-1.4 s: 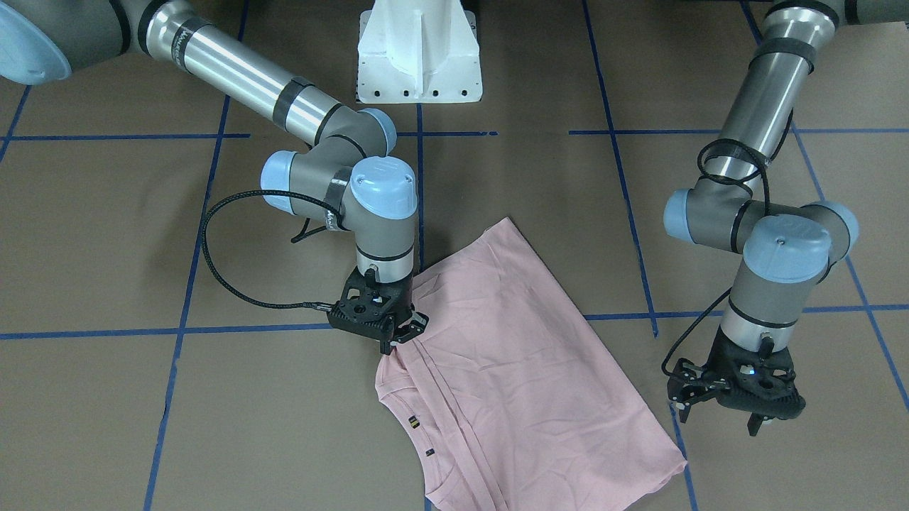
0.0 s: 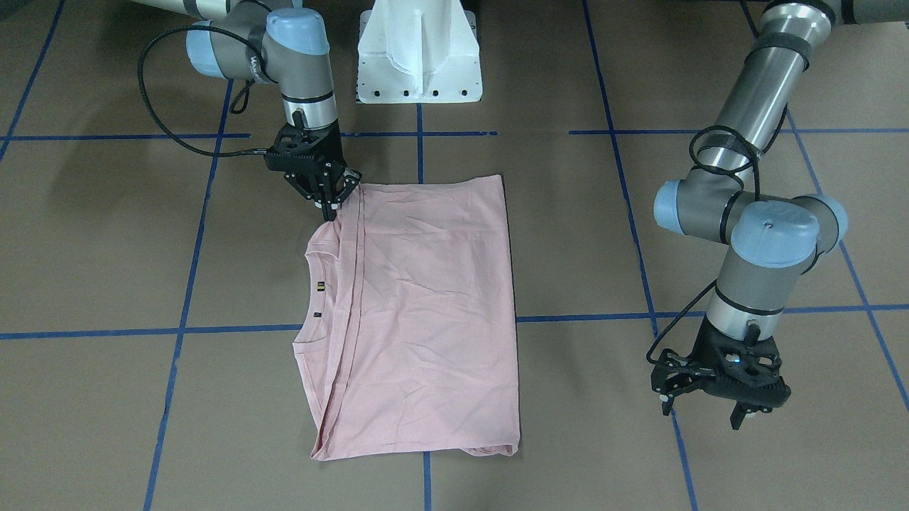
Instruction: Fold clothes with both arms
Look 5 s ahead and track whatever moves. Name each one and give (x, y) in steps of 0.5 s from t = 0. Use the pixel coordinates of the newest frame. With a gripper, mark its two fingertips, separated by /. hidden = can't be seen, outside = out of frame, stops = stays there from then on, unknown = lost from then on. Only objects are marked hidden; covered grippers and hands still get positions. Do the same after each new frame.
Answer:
robot's left gripper: (731, 427)/(668, 413) (727, 423)/(664, 409) (726, 422)/(663, 408) (723, 421)/(660, 407) (714, 417)/(652, 404) (704, 413)/(643, 400) (701, 412)/(640, 398) (699, 411)/(638, 397) (695, 410)/(635, 396) (684, 404)/(625, 389) (680, 401)/(622, 386)
robot's right gripper: (333, 222)/(331, 222) (361, 206)/(326, 205) (379, 189)/(331, 189) (369, 187)/(339, 188) (361, 189)/(348, 190) (350, 192)/(350, 192) (326, 191)/(326, 191) (323, 183)/(322, 183) (344, 183)/(309, 181) (355, 205)/(305, 203) (346, 216)/(300, 214)

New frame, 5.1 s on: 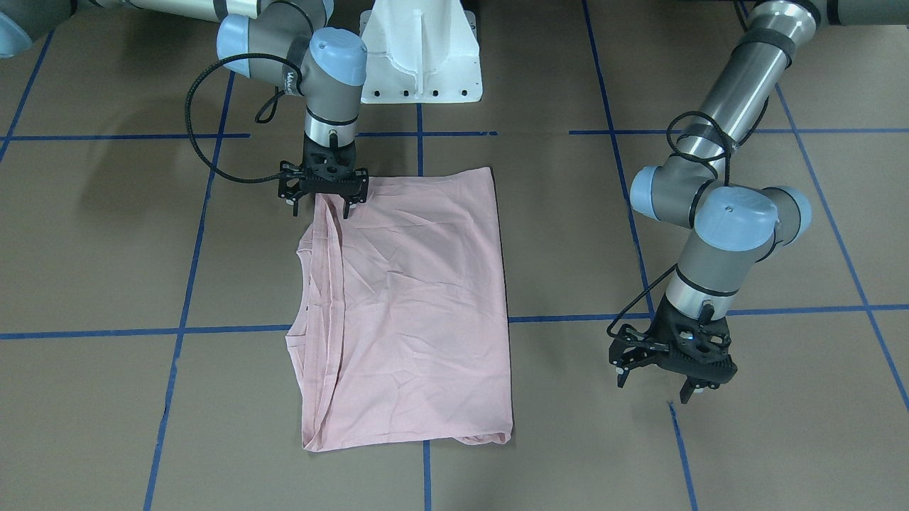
robot's left gripper: (680, 400)/(622, 384) (682, 396)/(624, 381) (681, 396)/(623, 380) (652, 363)/(598, 350) (568, 253)/(524, 241) (521, 193)/(490, 191) (498, 185)/(477, 187) (493, 177)/(472, 179) (485, 178)/(477, 178) (480, 176)/(480, 176) (478, 175)/(477, 175)
robot's right gripper: (344, 218)/(298, 216) (326, 226)/(280, 224) (296, 229)/(248, 226) (307, 208)/(254, 207) (314, 191)/(266, 193) (313, 186)/(271, 186) (313, 187)/(271, 186) (313, 187)/(271, 186) (313, 187)/(271, 186) (319, 185)/(279, 183) (357, 181)/(329, 171)

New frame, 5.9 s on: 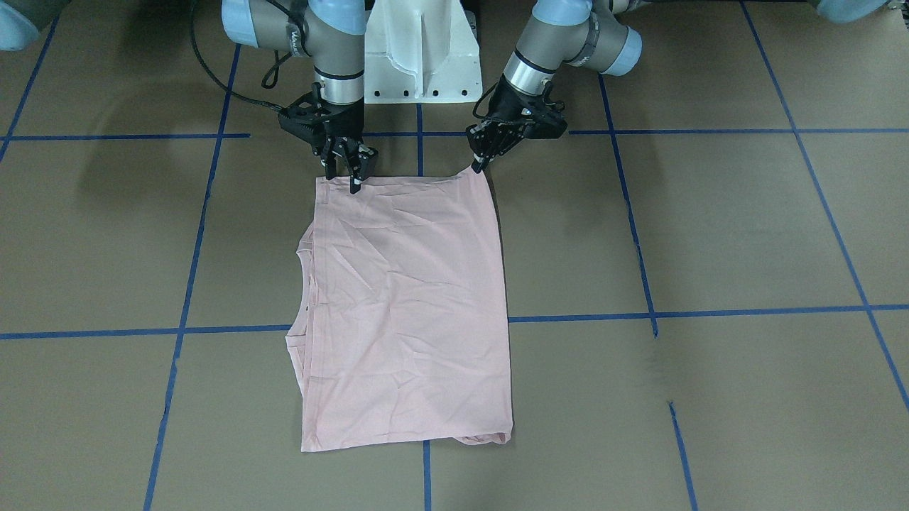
pink T-shirt: (406, 311) (406, 311) (406, 311) (406, 311) (405, 310) (406, 304) (407, 290) (408, 272) (410, 253) stops
robot's left gripper: (476, 172)/(475, 172) (476, 171)/(475, 171) (476, 171)/(475, 171) (476, 171)/(475, 171) (475, 170)/(475, 170) (473, 162)/(472, 162) (472, 93)/(471, 93) (476, 57)/(475, 57) (481, 127)/(480, 127) (495, 205)/(494, 205) (505, 255)/(504, 255)
robot's right gripper: (356, 193)/(333, 180) (354, 198)/(330, 186) (355, 201)/(330, 188) (353, 202)/(330, 191) (344, 199)/(340, 198) (349, 196)/(346, 194) (338, 135)/(335, 134) (327, 105)/(324, 104) (338, 183)/(336, 182) (346, 247)/(344, 246) (346, 275)/(343, 274)

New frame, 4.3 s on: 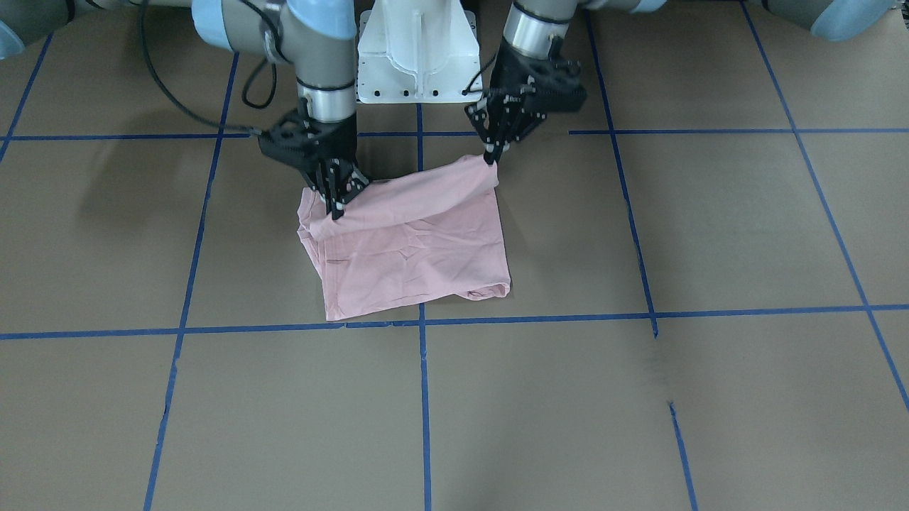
robot's left gripper: (491, 167)/(490, 167) (500, 243)/(500, 243) (507, 256)/(502, 256) (539, 238)/(498, 234) (549, 235)/(497, 228) (548, 233)/(497, 227) (547, 232)/(496, 226) (546, 235)/(496, 230) (513, 246)/(466, 246) (506, 258)/(459, 260) (550, 323)/(499, 326)
robot's right gripper: (339, 221)/(336, 220) (347, 267)/(344, 266) (353, 280)/(344, 277) (399, 268)/(350, 257) (409, 246)/(359, 245) (404, 249)/(355, 251) (365, 314)/(312, 313) (316, 375)/(255, 377) stops

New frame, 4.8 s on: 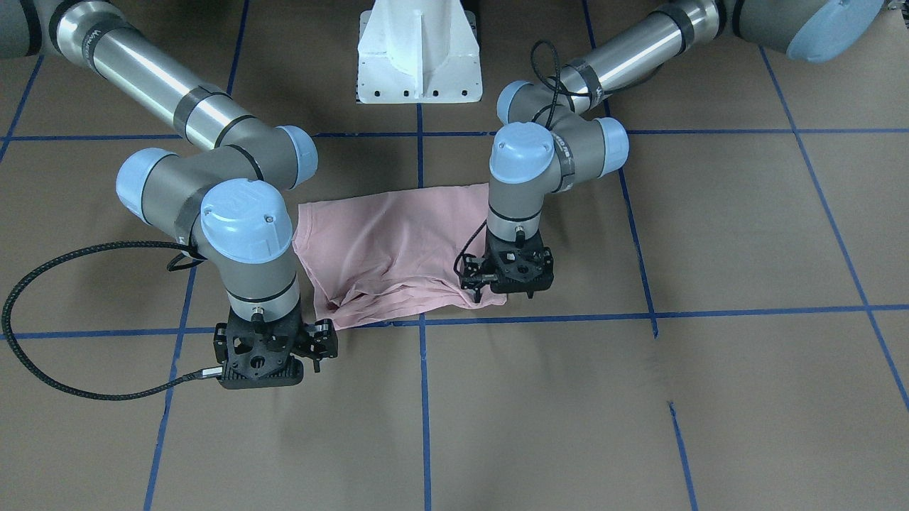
robot's left gripper: (527, 294)/(478, 297) (592, 355)/(537, 356) (605, 311)/(546, 304) (756, 282)/(686, 265) outside/(876, 206) outside outside outside outside stops
robot's right gripper: (317, 369)/(254, 374) (315, 369)/(253, 373) (264, 355)/(198, 362) (48, 321)/outside outside outside outside outside outside stops

